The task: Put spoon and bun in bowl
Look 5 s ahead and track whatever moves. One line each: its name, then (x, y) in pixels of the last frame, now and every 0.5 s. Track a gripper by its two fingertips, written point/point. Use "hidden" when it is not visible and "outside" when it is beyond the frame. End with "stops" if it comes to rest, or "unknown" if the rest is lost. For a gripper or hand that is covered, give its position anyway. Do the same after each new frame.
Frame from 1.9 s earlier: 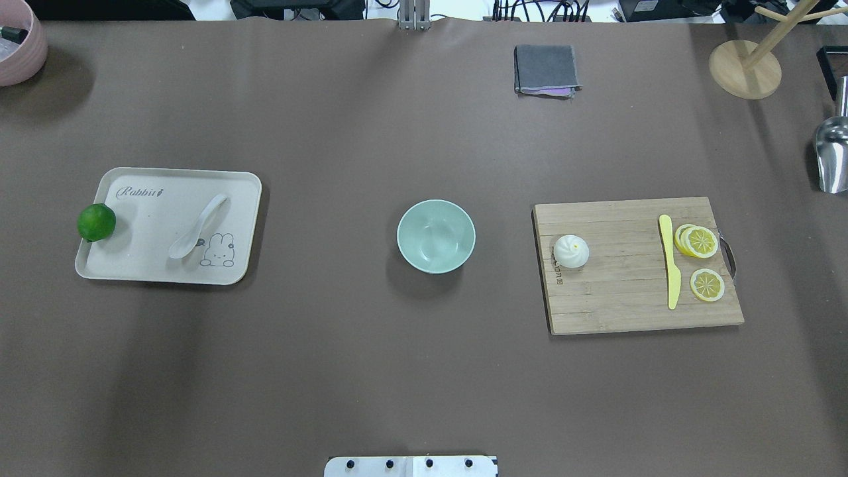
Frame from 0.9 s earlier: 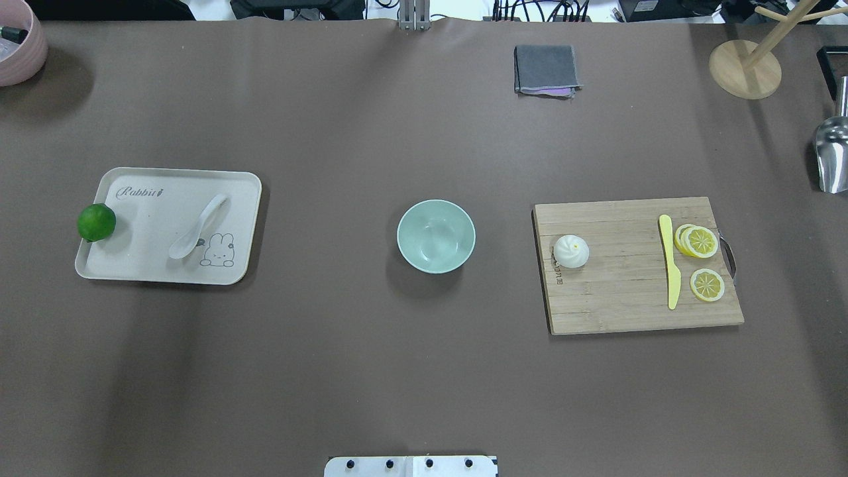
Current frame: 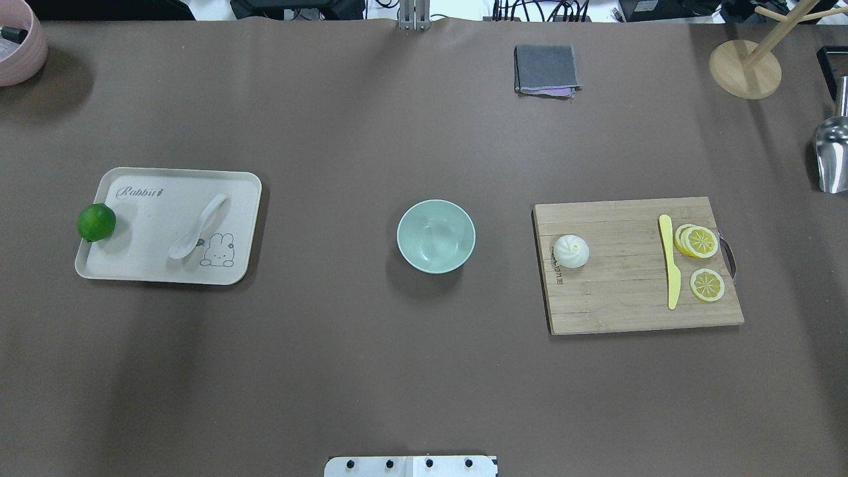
robot's left gripper: outside outside outside outside outside outside/(24, 123) (127, 154)/(169, 172) (184, 186)/(221, 202) (195, 200)/(227, 213) (200, 206)/(224, 216) (201, 216)/(204, 218)

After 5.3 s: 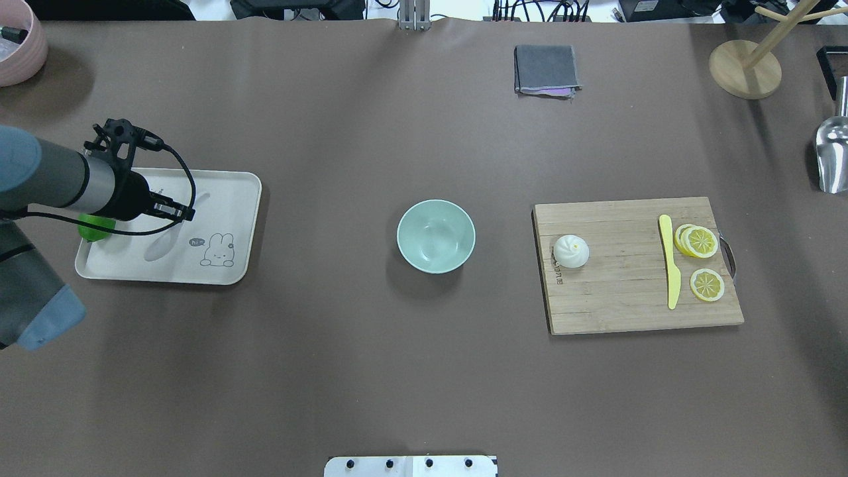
white ceramic spoon: (175, 231) (204, 184) (302, 160) (367, 176) (386, 187) (398, 198) (422, 213) (440, 223) (444, 213) (433, 203) (439, 232)
white steamed bun: (571, 252) (571, 252) (571, 252) (571, 252) (567, 251) (558, 240) (545, 220) (535, 215) (529, 213) (515, 210) (490, 200)
robot's left gripper: (192, 213)/(195, 214) (216, 161)/(221, 162) (307, 143)/(312, 142) (373, 155)/(377, 153) (383, 165)/(388, 163) (390, 174)/(394, 173) (420, 195)/(424, 194) (439, 211)/(443, 210) (440, 193)/(444, 192) (429, 180)/(433, 179) (408, 187)/(444, 178)
robot's right gripper: outside (776, 177)/(824, 179) (624, 211)/(671, 216) (562, 249)/(609, 251) (547, 252)/(585, 254) (557, 244)/(569, 245) (543, 220)/(550, 221) (533, 214)/(538, 215) (530, 213)/(535, 214) (517, 212)/(522, 213) (490, 199)/(496, 201)

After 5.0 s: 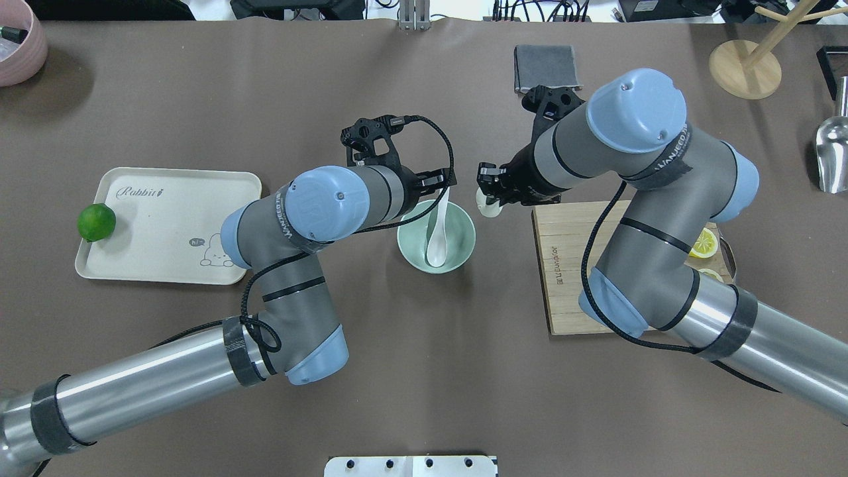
white steamed bun: (490, 200) (458, 205) (441, 214) (452, 232) (428, 249) (438, 251) stops
robot's left gripper: (408, 187)/(444, 178) (301, 150)/(347, 148) (158, 102)/(204, 103) (74, 68)/(122, 69) outside/(46, 66) outside outside outside outside stops
robot's right gripper: (490, 199)/(496, 201) (451, 192)/(457, 194) (432, 213)/(442, 216) (427, 218)/(469, 227) (411, 206)/(466, 218) (482, 192)/(540, 189) (654, 186)/(712, 178) (792, 166)/outside outside outside outside

